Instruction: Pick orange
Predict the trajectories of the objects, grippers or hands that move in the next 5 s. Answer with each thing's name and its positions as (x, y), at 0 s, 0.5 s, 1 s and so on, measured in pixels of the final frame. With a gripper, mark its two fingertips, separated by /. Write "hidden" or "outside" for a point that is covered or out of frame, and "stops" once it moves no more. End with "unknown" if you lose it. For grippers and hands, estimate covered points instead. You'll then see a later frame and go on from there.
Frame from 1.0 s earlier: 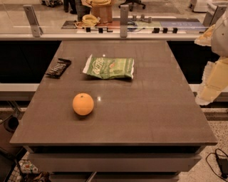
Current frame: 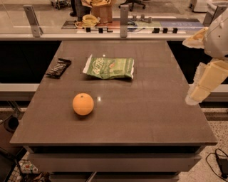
robot gripper: (188, 102)/(183, 43) (164, 107)/(163, 51) (135, 113)/(141, 60) (112, 113)/(122, 65) (94, 114)/(106, 69) (84, 118)/(97, 73) (74, 123)/(87, 76) (67, 122)/(79, 82) (66, 113)/(73, 91) (66, 111)/(71, 93) (66, 111)/(71, 94)

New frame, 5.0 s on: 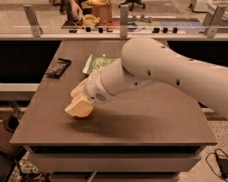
orange: (82, 106) (81, 106) (81, 106) (81, 106) (81, 106) (81, 106) (81, 106) (81, 104) (80, 103) (80, 102) (81, 100)
robot gripper: (66, 111)/(71, 94) (65, 110)/(70, 94) (64, 119)/(73, 85) (64, 127)/(79, 76) (67, 125)/(82, 76) (70, 124)/(84, 78) (71, 123)/(82, 85) (70, 114)/(76, 92) (69, 113)/(74, 93) (69, 111)/(75, 91) (69, 109)/(75, 89)

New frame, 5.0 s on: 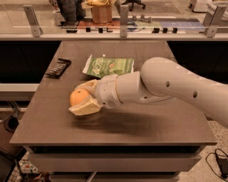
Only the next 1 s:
orange: (81, 100) (82, 86) (80, 71)
robot gripper: (69, 109)/(75, 89) (71, 96)/(76, 75) (68, 82)/(73, 60)

